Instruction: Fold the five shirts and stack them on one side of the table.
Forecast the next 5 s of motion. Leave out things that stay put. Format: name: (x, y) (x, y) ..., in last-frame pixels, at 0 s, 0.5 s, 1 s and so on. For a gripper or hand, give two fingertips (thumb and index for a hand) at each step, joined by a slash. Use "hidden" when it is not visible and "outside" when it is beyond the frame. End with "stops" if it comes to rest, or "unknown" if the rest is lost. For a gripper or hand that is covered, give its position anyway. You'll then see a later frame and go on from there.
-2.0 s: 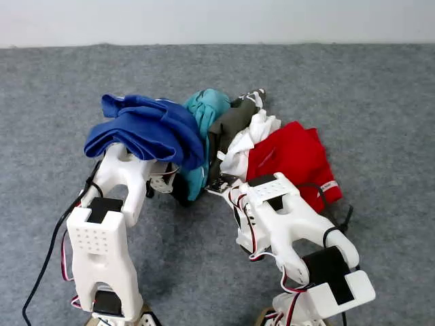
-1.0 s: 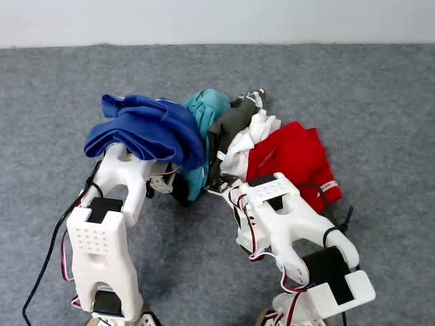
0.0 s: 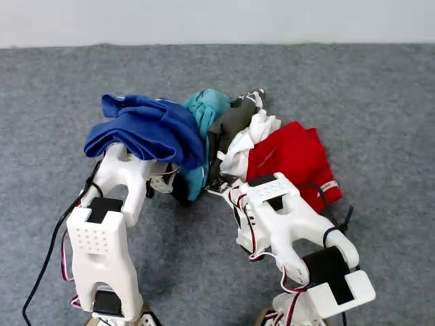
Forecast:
blue shirt: (147, 130) (147, 130) (147, 130) (181, 109) (216, 113) (230, 115) hidden hidden (249, 92) hidden (245, 98)
dark olive shirt with white print: (230, 130) (230, 130) (230, 130) (230, 130) hidden hidden hidden hidden (175, 110) (194, 61) (203, 98)
white shirt: (249, 144) (249, 144) (249, 144) (249, 144) hidden hidden hidden hidden (247, 109) (271, 98) (273, 105)
red shirt: (294, 167) (294, 167) (294, 167) (294, 167) (294, 167) (294, 145) (289, 102) (277, 99) (262, 170) (260, 170) (257, 170)
human hand: outside outside (92, 112)/(129, 102) (160, 65)/(185, 54) (230, 113)/(258, 110) (261, 101)/(282, 101) (265, 24)/(282, 17) outside (200, 132)/(224, 122) outside (194, 139)/(214, 132)

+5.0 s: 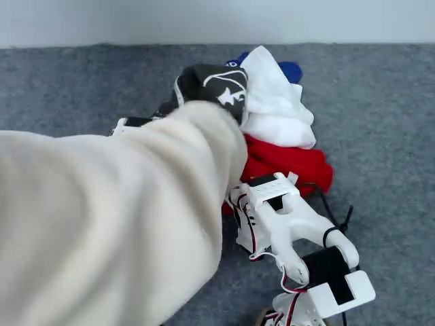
dark olive shirt with white print: (203, 98) hidden (189, 79) stops
human hand: (194, 139)/(214, 132) (224, 44)/(248, 31) outside outside outside outside outside outside outside outside outside

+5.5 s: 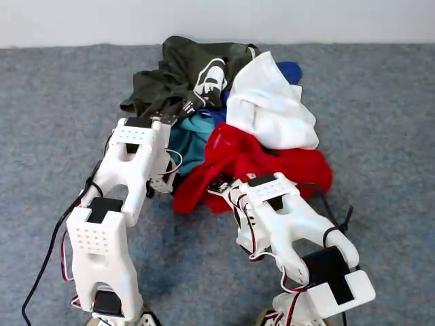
blue shirt: (245, 98) (245, 98) (245, 98) (245, 98) (245, 98) (245, 98) (244, 100) (243, 102) (243, 102) (243, 102) (229, 99)
teal shirt: (182, 140) (182, 140) (182, 140) (182, 140) (182, 140) (182, 140) (181, 142) (179, 145) (179, 145) (178, 144) (148, 141)
white shirt: (269, 107) (269, 107) (269, 107) (269, 107) (269, 107) (269, 107) (269, 107) (269, 107) (269, 107) (269, 107) (251, 107)
red shirt: (250, 170) (250, 170) (250, 170) (250, 170) (250, 170) (249, 168) (245, 174) (242, 188) (242, 188) (242, 186) (219, 179)
left gripper: (150, 197)/(186, 206) (150, 197)/(186, 206) (150, 197)/(186, 206) (150, 197)/(186, 206) (150, 197)/(186, 206) (150, 199)/(187, 208) (141, 185)/(180, 192) (143, 151)/(184, 161) (178, 139)/(216, 150) (200, 135)/(226, 142) (178, 131)/(189, 132)
right gripper: (257, 259)/(285, 247) (257, 259)/(285, 247) (257, 259)/(285, 247) (257, 259)/(285, 247) (257, 259)/(285, 247) (264, 247)/(293, 237) (303, 210)/(338, 208) (341, 192)/(385, 192) (334, 211)/(380, 209) (330, 224)/(374, 225) (329, 234)/(368, 236)

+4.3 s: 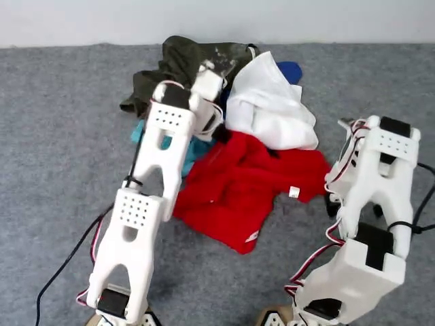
blue shirt: (243, 102) (243, 102) (207, 95) (96, 112) (48, 123) (54, 141) (58, 151) stops
teal shirt: (179, 145) (177, 144) (105, 136) hidden hidden (33, 216) stops
dark olive shirt with white print: (189, 79) (189, 79) (188, 69) (158, 71) (146, 71) stops
white shirt: (269, 107) (269, 107) (224, 107) (104, 127) (48, 139) (67, 139) (83, 137) stops
red shirt: (242, 187) (242, 185) (184, 170) (87, 192) (49, 202) (94, 203) (124, 204) stops
left gripper: (192, 132)/(228, 143) (211, 138)/(223, 141) (129, 120)/(137, 120) outside outside (54, 197)/(94, 195) (50, 182)/(87, 175) (49, 158)/(83, 144) (76, 130)/(107, 122) (102, 103)/(132, 100) (112, 95)/(140, 95)
right gripper: (331, 217)/(378, 217) (329, 234)/(368, 236) stops

